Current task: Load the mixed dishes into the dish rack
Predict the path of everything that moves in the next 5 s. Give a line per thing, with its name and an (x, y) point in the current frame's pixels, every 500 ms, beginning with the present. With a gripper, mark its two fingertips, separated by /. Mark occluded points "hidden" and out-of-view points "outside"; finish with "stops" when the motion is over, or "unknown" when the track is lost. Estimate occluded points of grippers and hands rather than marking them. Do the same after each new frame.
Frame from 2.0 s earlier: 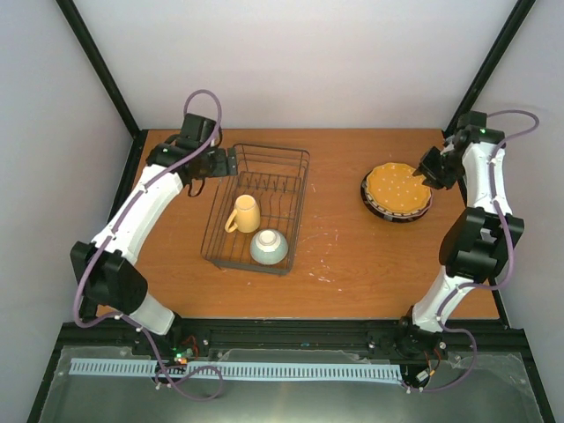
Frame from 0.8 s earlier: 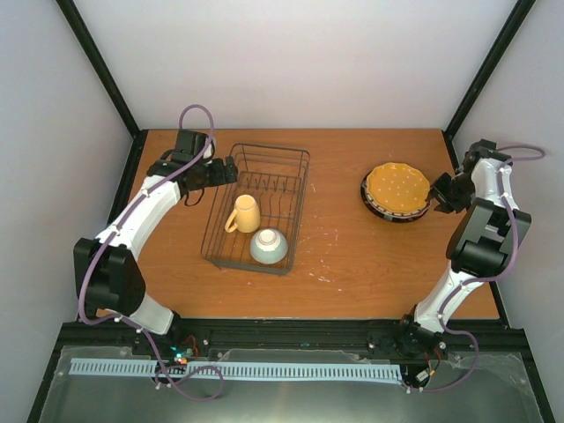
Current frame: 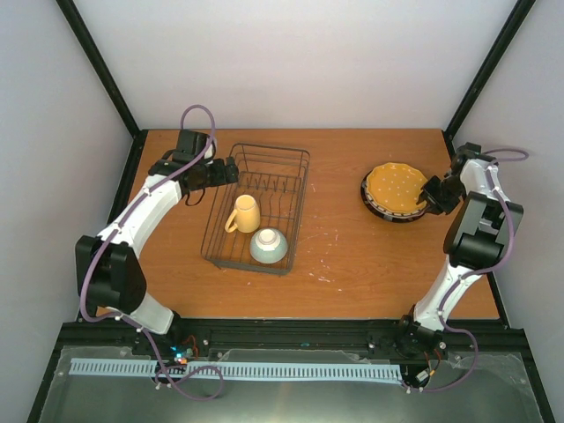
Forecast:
yellow dotted plate: (398, 188) (395, 186) (393, 185) (390, 183) (384, 180) (379, 177) (379, 173) (376, 176) (372, 177) (362, 177) (325, 166)
robot's left gripper: (208, 178)/(237, 171) (208, 179)/(237, 173) (211, 180)/(240, 174) (214, 173)/(242, 167) (249, 157)/(274, 154) (293, 155)/(311, 152) (324, 163)/(339, 157) (340, 178)/(355, 171) (354, 176)/(359, 173) (351, 175)/(354, 173) (293, 137)/(298, 136)
robot's right gripper: (418, 204)/(424, 211) (415, 207)/(417, 209) (416, 203)/(417, 204) (413, 202)/(414, 203) (407, 197)/(408, 198) (404, 194)/(404, 195) (404, 191)/(404, 192) (401, 195)/(401, 196) (395, 198)/(396, 199) (393, 194)/(397, 201) (394, 185)/(407, 204)

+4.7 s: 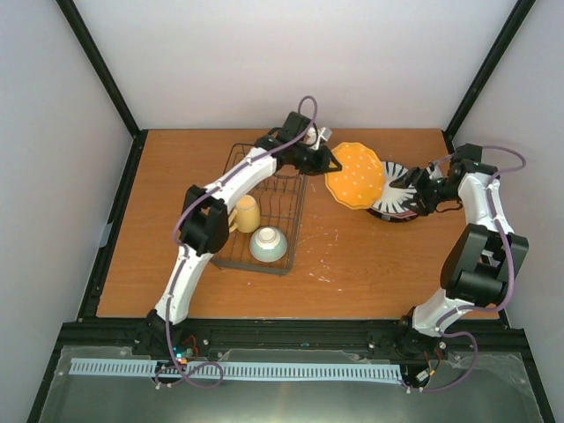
yellow dotted plate: (354, 175) (300, 158) (276, 168) (275, 181) (278, 186) (282, 191) stops
robot's left gripper: (335, 168)/(339, 167) (269, 127)/(275, 126) (263, 166)/(269, 166) (260, 170)/(266, 170) (271, 175)/(276, 176) (269, 180)/(287, 185) (261, 168)/(292, 177) (185, 149)/(220, 135) (217, 182)/(230, 177) (235, 184)/(241, 183) (247, 180)/(247, 180)
robot's right gripper: (391, 185)/(402, 204) (395, 186)/(408, 204) (397, 186)/(411, 204) (397, 188)/(411, 206) (397, 188)/(411, 207) (396, 190)/(410, 208) (396, 190)/(410, 208) (415, 194)/(428, 210) (425, 208)/(438, 226) stops

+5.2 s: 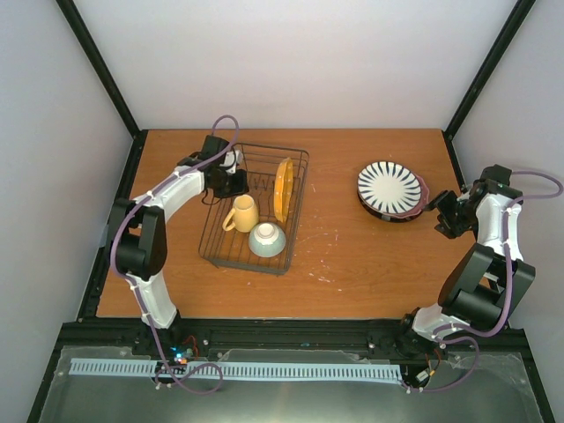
white plate with dark stripes: (389, 188) (389, 188) (389, 188) (389, 188) (389, 188) (389, 188) (389, 188) (386, 185) (382, 181) (376, 183) (371, 187)
yellow mug: (242, 214) (243, 222) (242, 245) stops
robot's left gripper: (249, 190)/(249, 190) (251, 199)/(251, 199) (243, 223)/(243, 223) (220, 202)/(247, 200) (210, 171)/(242, 167) (213, 160)/(246, 156) (216, 159)/(248, 157) (215, 156)/(248, 156) (214, 156)/(246, 156) (232, 143)/(262, 141) (308, 133)/(324, 134)
robot's right gripper: (424, 209)/(436, 227) (422, 210)/(435, 228) (421, 211)/(434, 229) (422, 210)/(436, 229) (427, 215)/(439, 232) (419, 200)/(427, 213) (409, 198)/(419, 209) (406, 198)/(416, 209) (405, 201)/(406, 202) (396, 203)/(397, 203) (397, 207)/(398, 207)

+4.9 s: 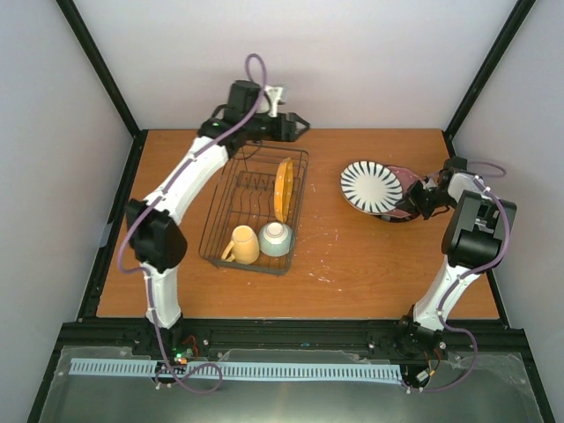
white plate with dark stripes: (371, 187) (372, 190) (374, 193) (374, 196) (374, 197) (381, 193) (378, 191) (368, 166) (293, 93) (241, 147) (251, 169)
robot's left gripper: (293, 127)/(310, 128) (338, 174)/(357, 178) (334, 188)/(356, 191) (340, 203)/(362, 207) (341, 206)/(361, 209) (360, 196)/(361, 195) (356, 194)/(358, 194) (344, 172)/(347, 173) (284, 108)/(287, 108) (222, 150)/(225, 150) (238, 168)/(240, 169)
robot's right gripper: (396, 206)/(397, 206) (402, 210)/(402, 211) (400, 211)/(401, 212) (398, 214)/(398, 215) (397, 215)/(397, 216) (399, 217)/(400, 218) (394, 212)/(399, 221) (394, 205)/(403, 222) (388, 215)/(400, 230) (382, 209)/(395, 224) (382, 209)/(395, 224)

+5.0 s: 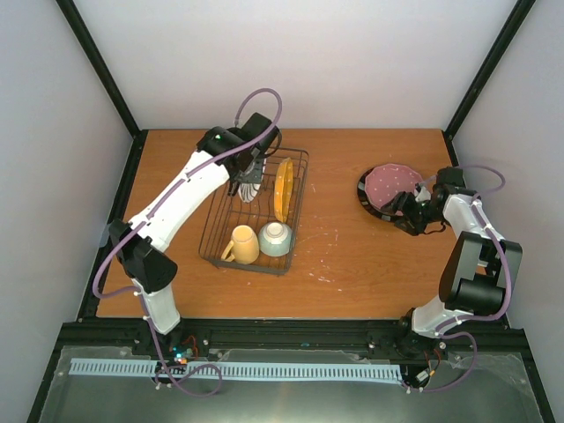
yellow dotted plate: (283, 189) (283, 189) (286, 183) (293, 183) (300, 185) stops
white plate with dark stripes: (252, 170) (259, 185) (262, 189) (268, 181) (267, 179) (268, 178) (269, 177) (280, 178) stops
yellow mug: (242, 245) (242, 245) (244, 236) (243, 228) stops
robot's left gripper: (238, 170)/(241, 171) (245, 184)/(247, 185) (249, 189)/(252, 189) (250, 179)/(280, 188) (234, 136)/(271, 142) (227, 180)/(236, 182) (239, 179)/(249, 181) (270, 171)/(281, 174) (258, 153)/(291, 158) (225, 126)/(262, 122) (226, 139)/(262, 136)
robot's right gripper: (382, 209)/(395, 224) (381, 213)/(394, 227) (381, 215)/(394, 229) (380, 215)/(394, 229) (382, 213)/(396, 228) (385, 208)/(398, 222) (385, 209)/(398, 223) (384, 211)/(397, 225) (389, 213)/(402, 227) (414, 213)/(422, 229) (417, 199)/(421, 210)

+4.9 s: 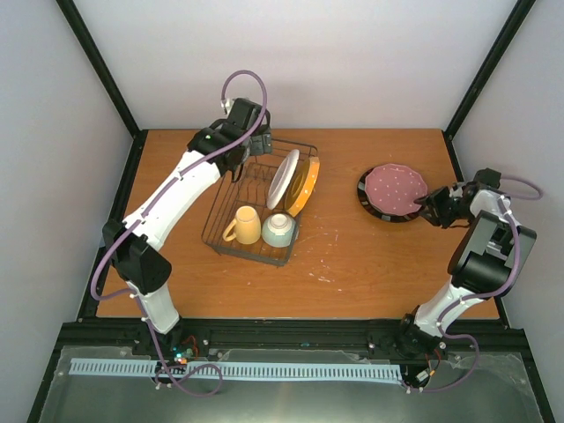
pink dotted plate: (396, 189) (396, 189) (396, 189) (388, 189) (382, 190) (382, 180) (388, 171) (381, 179) (380, 176) (363, 166) (230, 99)
robot's left gripper: (226, 139)/(262, 136) (227, 139)/(263, 136) (226, 139)/(261, 136) (224, 140)/(259, 139) (234, 139)/(267, 138) (294, 127)/(321, 130) (326, 146)/(349, 149) (345, 168)/(365, 170) (363, 183)/(366, 183) (343, 169)/(348, 170) (208, 106)/(215, 105)
robot's right gripper: (415, 202)/(420, 213) (415, 203)/(420, 214) (408, 203)/(413, 214) (401, 206)/(404, 210) (401, 208)/(402, 209) (405, 201)/(405, 202) (409, 196)/(409, 197) (402, 204)/(402, 205) (400, 202)/(400, 203) (397, 188)/(407, 215) (401, 200)/(417, 226)

